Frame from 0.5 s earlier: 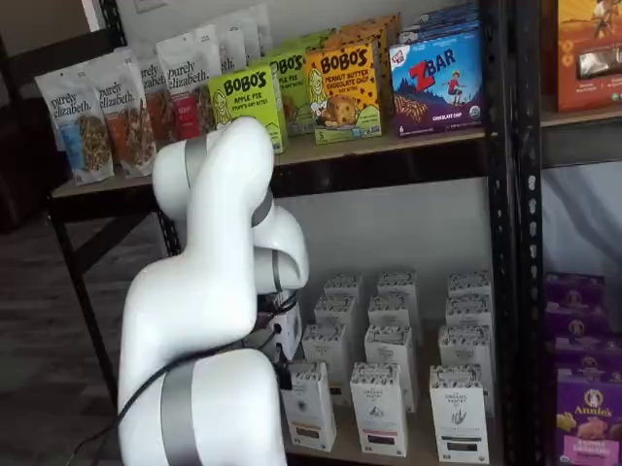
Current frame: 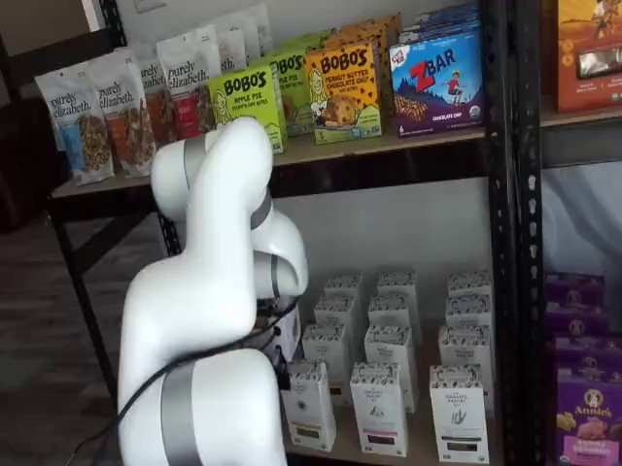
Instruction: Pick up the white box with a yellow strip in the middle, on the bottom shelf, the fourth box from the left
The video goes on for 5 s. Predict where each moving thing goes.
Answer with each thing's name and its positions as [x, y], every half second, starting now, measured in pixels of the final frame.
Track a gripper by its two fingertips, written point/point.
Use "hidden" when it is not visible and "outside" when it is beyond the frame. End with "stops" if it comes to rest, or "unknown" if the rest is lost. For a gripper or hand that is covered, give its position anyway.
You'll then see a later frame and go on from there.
white box with yellow strip: [309, 406] [309, 406] [309, 406] [309, 406] [309, 406] [309, 406] [309, 406] [308, 406] [306, 408] [304, 413] [301, 415]
gripper: [285, 379]/[295, 351] [293, 374]/[303, 347] [299, 373]/[308, 346] [301, 377]/[309, 350] [300, 384]/[309, 358] [300, 388]/[309, 361] [301, 387]/[308, 365] [300, 387]/[307, 367] [302, 385]/[308, 370] [299, 390]/[304, 375] [292, 398]/[298, 382]

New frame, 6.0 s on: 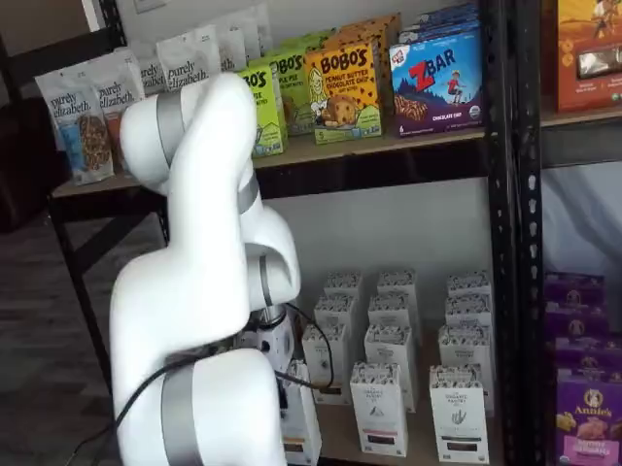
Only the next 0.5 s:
white box with yellow strip: [293, 415] [282, 403]
gripper: [281, 394]/[288, 376] [268, 381]/[275, 362]

